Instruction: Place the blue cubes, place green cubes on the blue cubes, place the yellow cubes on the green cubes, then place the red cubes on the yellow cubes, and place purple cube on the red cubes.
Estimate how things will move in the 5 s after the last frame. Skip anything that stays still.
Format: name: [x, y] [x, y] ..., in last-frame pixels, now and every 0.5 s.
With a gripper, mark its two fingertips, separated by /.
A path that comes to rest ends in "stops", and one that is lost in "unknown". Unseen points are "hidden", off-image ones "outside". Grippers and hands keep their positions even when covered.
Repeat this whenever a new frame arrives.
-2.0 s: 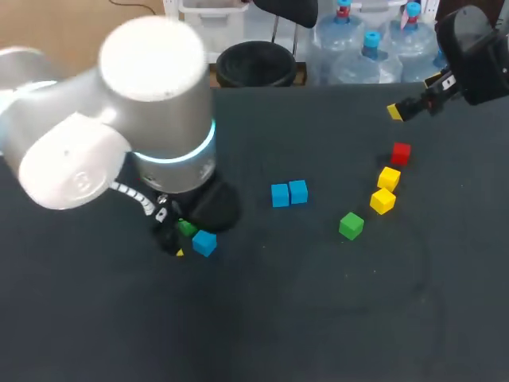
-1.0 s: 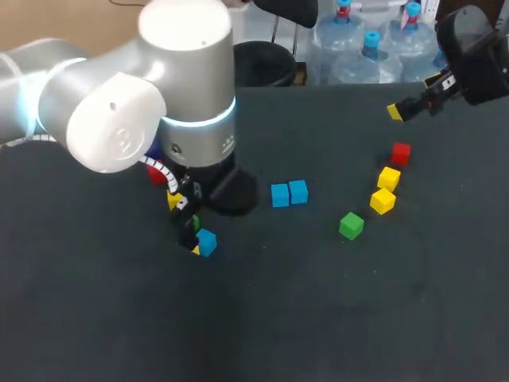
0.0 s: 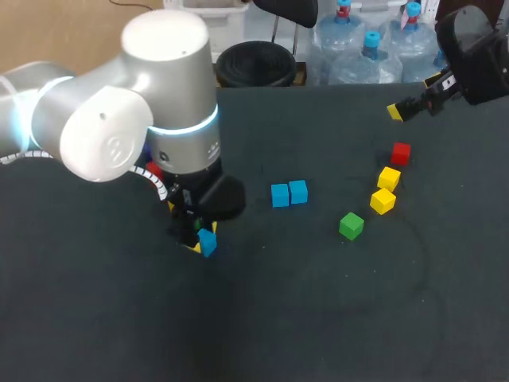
blue cube: [205, 243] [212, 232] [233, 212] [248, 197] [254, 196] [257, 198] stops
robot's left gripper: [210, 232]/[197, 249] [213, 225]/[205, 236] [233, 204]/[228, 215] [247, 189]/[245, 199] [251, 190]/[251, 199] [255, 191]/[255, 201] stops

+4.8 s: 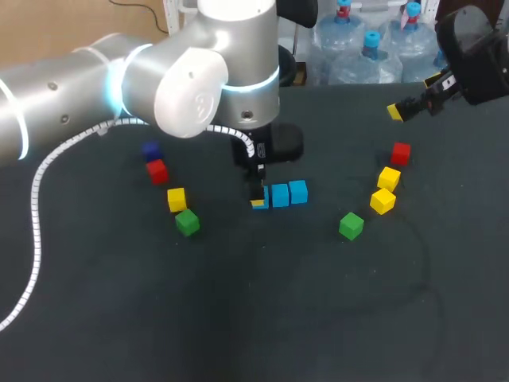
green cube: [188, 222] [188, 222] [188, 222] [188, 222] [188, 222] [188, 222] [188, 222] [188, 222] [188, 223] [196, 223] [218, 202]
robot's left gripper: [257, 191]/[258, 202] [258, 191]/[258, 202] [259, 190]/[259, 201] [258, 190]/[259, 205] [258, 182]/[259, 215] [240, 179]/[241, 211] [207, 185]/[219, 216] [177, 201]/[198, 231] [176, 212]/[196, 240] [189, 218]/[195, 229] [215, 185]/[215, 197]

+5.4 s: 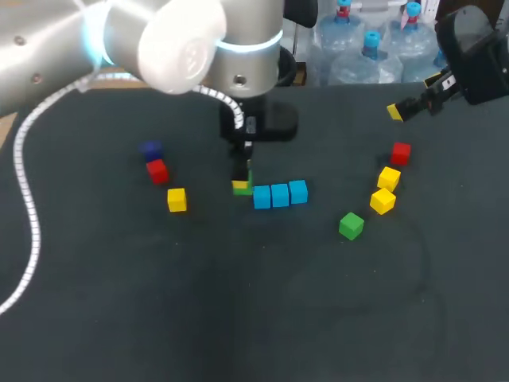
green cube: [243, 183] [254, 181] [263, 179] [264, 181] stops
robot's left gripper: [243, 172]/[241, 184] [257, 169]/[256, 179] [264, 171]/[264, 181] [263, 174]/[264, 184] [264, 174]/[265, 184] [265, 176]/[266, 186] [265, 175]/[266, 186] [265, 176]/[266, 186] [266, 169]/[267, 193] [260, 157]/[262, 183] [240, 135]/[242, 162]

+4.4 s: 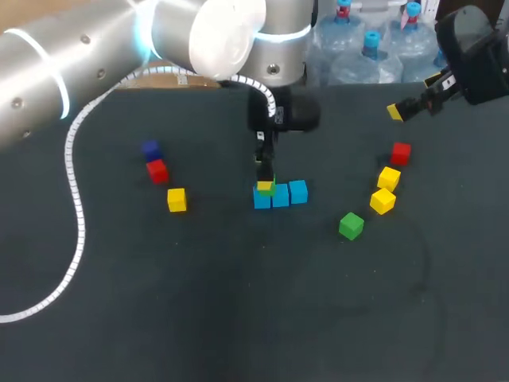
robot's left gripper: [263, 161]/[264, 186] [247, 139]/[249, 165] [202, 121]/[205, 157] [200, 115]/[201, 158] [162, 104]/[180, 144] [124, 114]/[163, 146] [123, 118]/[165, 150] stops
robot's right gripper: [394, 113]/[428, 87] [394, 113]/[428, 87] [394, 113]/[428, 87] [394, 113]/[428, 87] [394, 113]/[428, 87] [394, 113]/[428, 87] [394, 113]/[428, 87] [393, 112]/[427, 85] [377, 153]/[401, 111] [360, 189]/[383, 152] [347, 218]/[370, 182]

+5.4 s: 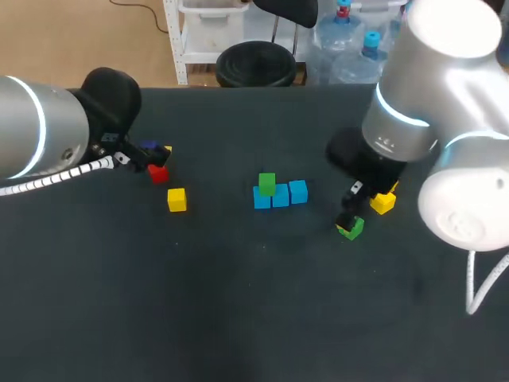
green cube: [352, 226] [352, 226] [351, 227] [348, 230] [348, 230] [348, 230] [347, 228] [343, 215] [339, 203] [325, 197] [309, 193]
robot's right gripper: [346, 229]/[371, 197] [345, 237]/[364, 211] [348, 232]/[360, 216] [351, 225]/[354, 221] [352, 224]/[358, 216] [348, 246]/[363, 212] [347, 244]/[358, 218] [352, 232]/[356, 219] [343, 210]/[343, 197] [326, 203]/[321, 190] [312, 197]/[308, 184]

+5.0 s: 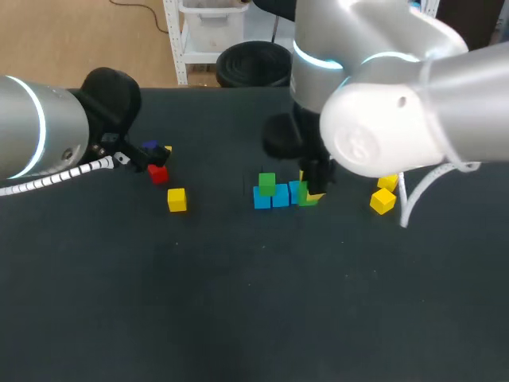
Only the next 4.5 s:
green cube: [309, 193] [304, 190] [299, 186] [295, 183] stops
robot's right gripper: [312, 197]/[308, 184] [302, 196]/[298, 184] [298, 191]/[293, 179] [299, 186]/[295, 175] [296, 186]/[293, 175] [298, 187]/[294, 175] [297, 187]/[293, 176] [296, 188]/[292, 174] [299, 196]/[289, 164] [312, 174]/[312, 141]

